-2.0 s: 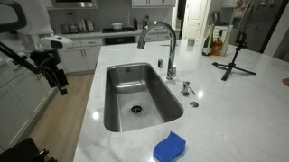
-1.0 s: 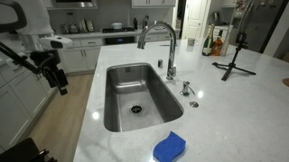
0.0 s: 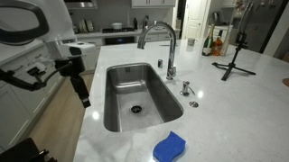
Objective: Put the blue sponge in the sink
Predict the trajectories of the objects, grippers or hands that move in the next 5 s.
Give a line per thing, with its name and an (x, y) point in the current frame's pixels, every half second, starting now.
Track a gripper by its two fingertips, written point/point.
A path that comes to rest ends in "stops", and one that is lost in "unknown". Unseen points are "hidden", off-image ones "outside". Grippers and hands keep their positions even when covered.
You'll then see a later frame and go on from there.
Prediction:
gripper: (89, 106)/(83, 97) (102, 119)/(95, 109) (121, 136)/(106, 122) (141, 150)/(118, 135) (159, 144)/(133, 133) (172, 142)/(146, 132) (181, 152)/(156, 141) (183, 143)/(160, 131) (182, 145)/(161, 132) (182, 154)/(162, 139) (179, 156)/(165, 144)

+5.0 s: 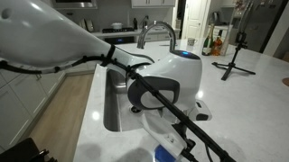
blue sponge: (170, 149) (167, 139) (163, 129) (159, 118) (150, 106) (143, 98) (136, 97) (135, 99) (137, 100) (139, 99) (140, 97)
gripper: (179, 156)/(165, 144) (173, 144)/(170, 141) (167, 130)/(166, 130) (160, 116)/(159, 116) (151, 104)/(150, 104) (144, 98)/(143, 97) (137, 96)/(136, 96) (135, 99)/(135, 99) (137, 101)/(136, 100) (139, 98)/(139, 98) (141, 97)/(140, 96)

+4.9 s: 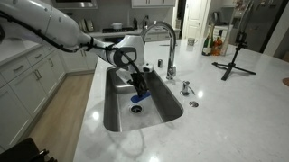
blue sponge: (140, 97) (140, 97) (140, 97) (142, 97) (144, 97) (142, 100) (141, 104) (140, 106) stops
gripper: (141, 97)/(140, 96) (141, 97)/(140, 96) (141, 97)/(140, 97) (144, 97)/(144, 96) (143, 97)/(143, 97) (143, 98)/(142, 98) (141, 102)/(141, 102) (140, 106)/(140, 105) (141, 106)/(141, 106) stops

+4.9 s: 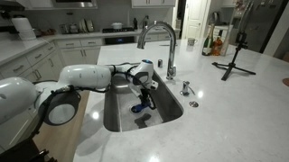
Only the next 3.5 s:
blue sponge: (141, 107) (141, 107) (141, 107) (142, 109) (143, 111) stops
gripper: (143, 106)/(143, 105) (144, 106)/(143, 105) (144, 106)/(142, 104) (144, 106)/(142, 104) (145, 107)/(142, 104) (147, 107)/(141, 100) (148, 102)/(142, 96) (147, 97)/(139, 91)

